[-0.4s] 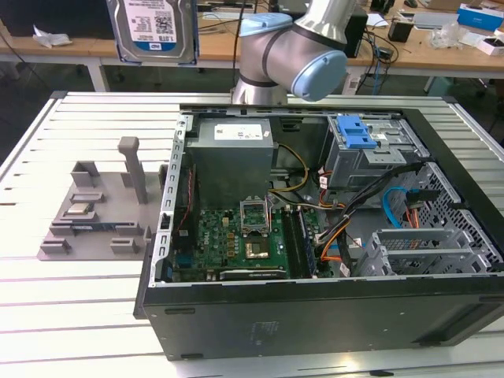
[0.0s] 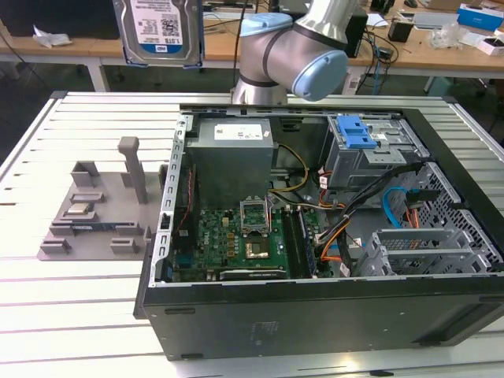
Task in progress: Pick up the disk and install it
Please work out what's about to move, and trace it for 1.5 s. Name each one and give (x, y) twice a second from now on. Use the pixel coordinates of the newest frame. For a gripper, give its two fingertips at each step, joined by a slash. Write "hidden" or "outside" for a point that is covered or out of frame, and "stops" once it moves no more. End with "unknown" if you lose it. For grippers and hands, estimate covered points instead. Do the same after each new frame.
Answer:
hard disk in blue caddy: (159, 20) (171, 24) (181, 28) (190, 32)
gripper: outside outside outside outside/(180, 6)

